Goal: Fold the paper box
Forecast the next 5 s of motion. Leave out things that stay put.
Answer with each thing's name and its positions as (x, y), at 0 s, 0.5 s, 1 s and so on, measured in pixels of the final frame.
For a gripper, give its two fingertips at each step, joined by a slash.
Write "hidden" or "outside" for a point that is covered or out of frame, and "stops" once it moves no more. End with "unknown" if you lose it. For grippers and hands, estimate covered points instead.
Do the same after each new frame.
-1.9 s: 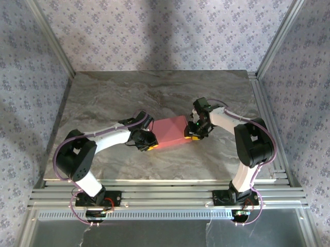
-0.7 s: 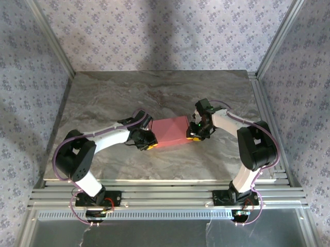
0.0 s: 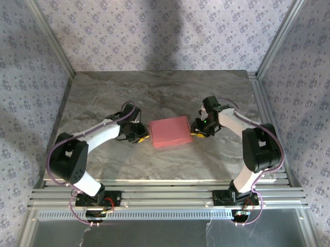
robot's left gripper: (144, 139)/(148, 136) (148, 135)/(151, 133) (149, 134)/(152, 133) (151, 134)/(152, 134) (151, 134)/(152, 134) (152, 134)/(152, 134) (153, 138)/(153, 138) (152, 135)/(152, 135) (151, 135)/(151, 135) (151, 134)/(151, 134) (149, 133)/(151, 130)
robot's right gripper: (192, 133)/(197, 135) (191, 131)/(196, 133) (191, 131)/(196, 133) (191, 131)/(196, 133) (191, 131)/(196, 133) (191, 131)/(196, 133) (195, 119)/(203, 125) (198, 121)/(206, 129) (193, 126)/(198, 138) (187, 124)/(190, 133) (189, 123)/(191, 129)

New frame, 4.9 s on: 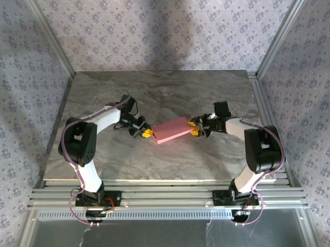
pink paper box: (173, 130) (178, 129) (181, 131) (181, 131) (182, 132) (179, 134) (173, 138) (167, 142) (164, 144) stops
robot's left gripper: (151, 134)/(152, 134) (161, 115)/(170, 118) (172, 129)/(177, 140) (174, 131)/(178, 142) (174, 133)/(176, 137) (164, 133)/(166, 137) (157, 140)/(158, 145) (156, 141)/(156, 146) (155, 140)/(156, 146) (151, 137)/(153, 146) (150, 128)/(154, 138)
robot's right gripper: (188, 125)/(190, 130) (193, 122)/(195, 127) (196, 124)/(198, 129) (197, 124)/(199, 129) (198, 123)/(200, 130) (200, 106)/(207, 111) (185, 130)/(191, 116) (181, 145)/(182, 129) (179, 145)/(180, 132) (176, 141)/(177, 132) (177, 141)/(177, 132)

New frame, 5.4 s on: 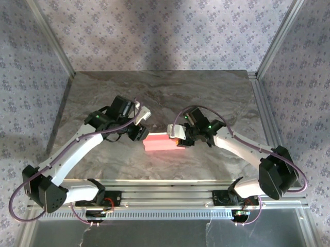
robot's left gripper: (142, 129)/(147, 133) (142, 135)/(145, 138) (139, 136)/(143, 138) (140, 136)/(143, 138) (143, 134)/(143, 134) (144, 133)/(144, 133) (144, 133)/(144, 133) (147, 131)/(147, 131) stops

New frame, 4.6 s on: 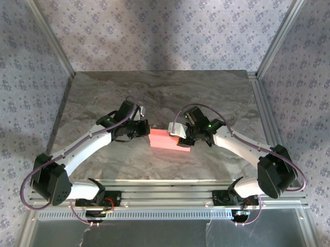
robot's right gripper: (178, 142)/(179, 133) (179, 137)/(183, 126) (193, 121)/(200, 119) (196, 135)/(201, 132) (193, 138)/(197, 134) (193, 136)/(195, 133) (194, 134)/(194, 134) (193, 131)/(193, 131) (193, 132)/(193, 132) (192, 131)/(193, 131) (192, 128)/(192, 128)

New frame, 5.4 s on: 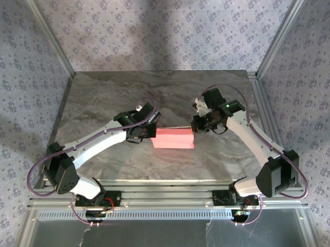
robot's left gripper: (150, 132)/(150, 132) (147, 132)/(153, 131) (148, 135)/(153, 127) (161, 141)/(165, 130) (163, 142)/(166, 132) (163, 141)/(165, 133) (163, 141)/(165, 134) (163, 141)/(165, 134) (162, 140)/(164, 133) (162, 140)/(164, 133) (161, 137)/(163, 131)
robot's right gripper: (192, 130)/(193, 130) (194, 136)/(194, 136) (194, 136)/(194, 136) (194, 136)/(194, 136) (193, 136)/(193, 136) (193, 136)/(193, 136) stops

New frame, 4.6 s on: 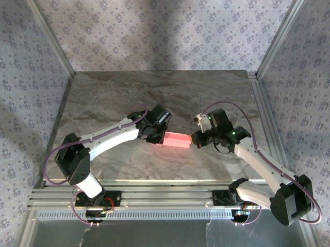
pink paper box: (170, 139) (169, 136) (168, 134) (168, 131) (167, 129) (166, 126) (165, 124) (164, 122) (164, 121) (162, 119) (161, 118)
robot's left gripper: (162, 139)/(164, 133) (162, 136)/(163, 131) (161, 134)/(162, 129) (161, 132)/(162, 127) (161, 130)/(162, 125) (161, 128)/(161, 123) (160, 126)/(160, 121) (159, 124)/(159, 119) (158, 123)/(159, 119) (156, 120)/(157, 116) (155, 119)/(156, 115)
robot's right gripper: (192, 139)/(192, 138) (191, 138)/(192, 137) (187, 132)/(195, 132) (189, 121)/(195, 127) (190, 124)/(192, 128) (189, 123)/(190, 125) (188, 120)/(190, 123) (186, 115)/(191, 123) (186, 117)/(188, 120) (185, 119)/(189, 124) (178, 106)/(184, 118)

